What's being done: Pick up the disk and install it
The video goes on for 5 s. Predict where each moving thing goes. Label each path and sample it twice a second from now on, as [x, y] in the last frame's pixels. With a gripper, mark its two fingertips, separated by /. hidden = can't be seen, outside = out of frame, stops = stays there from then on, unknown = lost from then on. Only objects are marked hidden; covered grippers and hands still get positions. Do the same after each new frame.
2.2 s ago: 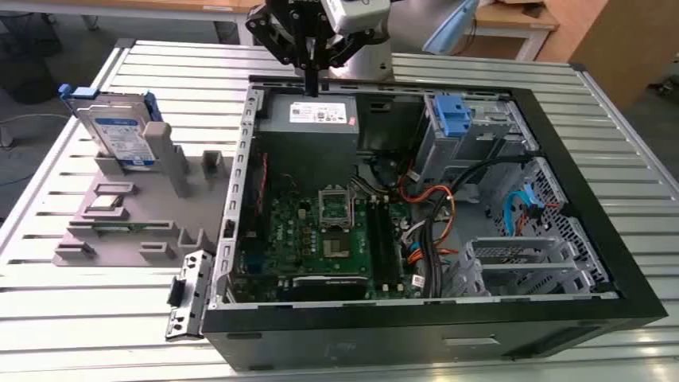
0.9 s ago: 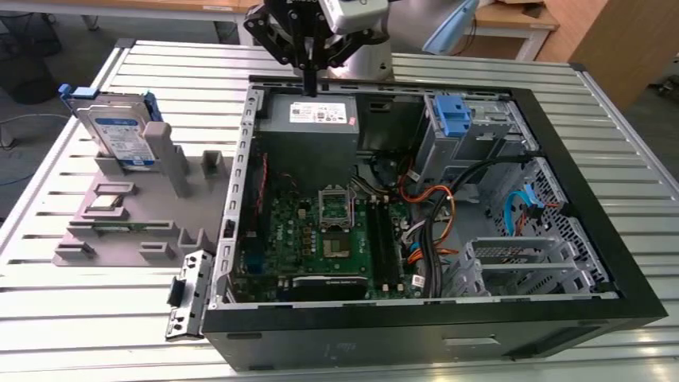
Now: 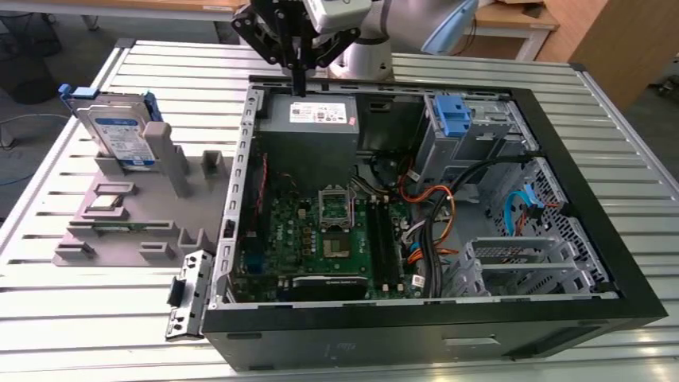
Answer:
gripper: [302, 94]/[302, 94] [295, 94]/[295, 94] [287, 94]/[287, 94] [279, 94]/[279, 94] [270, 94]/[270, 94] [261, 94]/[260, 94] [251, 94]/[251, 94] [244, 94]/[244, 94] [241, 94]/[240, 94] [237, 94]/[237, 94] [235, 94]/[235, 94]

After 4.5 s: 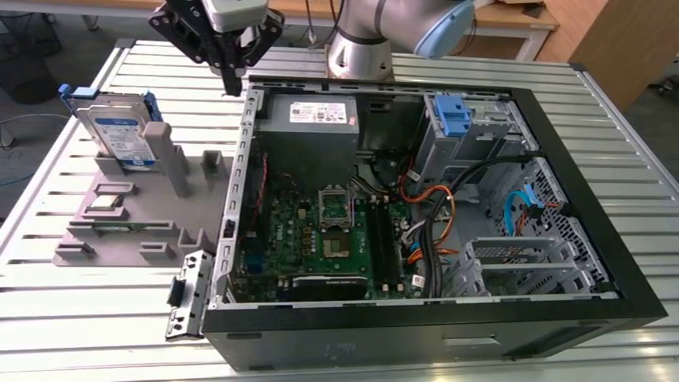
gripper: [237, 94]/[237, 94] [235, 94]/[235, 94] [233, 94]/[232, 94] [230, 95]/[230, 95] [225, 95]/[225, 95] [221, 95]/[221, 95] [220, 95]/[220, 95] stops

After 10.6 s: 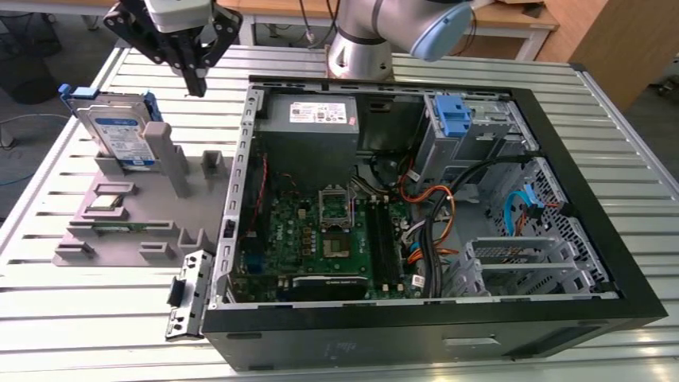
gripper: [202, 95]/[201, 95] [195, 95]/[195, 95] [189, 96]/[189, 96] [179, 96]/[179, 96] [172, 96]/[172, 96] [167, 96]/[167, 96] [161, 96]/[161, 96] [155, 97]/[155, 97] [149, 97]/[149, 97] [142, 97]/[142, 97] [136, 97]/[136, 97]

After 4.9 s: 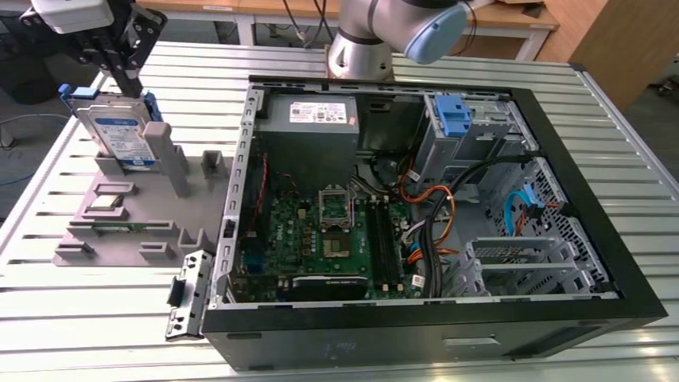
gripper: [137, 97]/[137, 97] [134, 97]/[133, 97] [130, 97]/[130, 97] [124, 98]/[124, 98] [115, 98]/[115, 98] [107, 99]/[107, 99] [102, 100]/[102, 100] stops

